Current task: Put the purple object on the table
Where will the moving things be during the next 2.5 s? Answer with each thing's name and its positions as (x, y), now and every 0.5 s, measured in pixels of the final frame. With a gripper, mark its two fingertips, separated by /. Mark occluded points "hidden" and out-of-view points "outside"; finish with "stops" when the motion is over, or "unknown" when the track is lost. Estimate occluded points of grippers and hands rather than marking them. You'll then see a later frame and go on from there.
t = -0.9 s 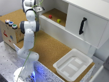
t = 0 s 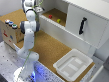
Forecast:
gripper: (33, 16)/(31, 16) (34, 15)/(32, 16) (37, 14)/(34, 15) (43, 21)/(41, 21) (45, 30)/(43, 30) (45, 37)/(43, 36)

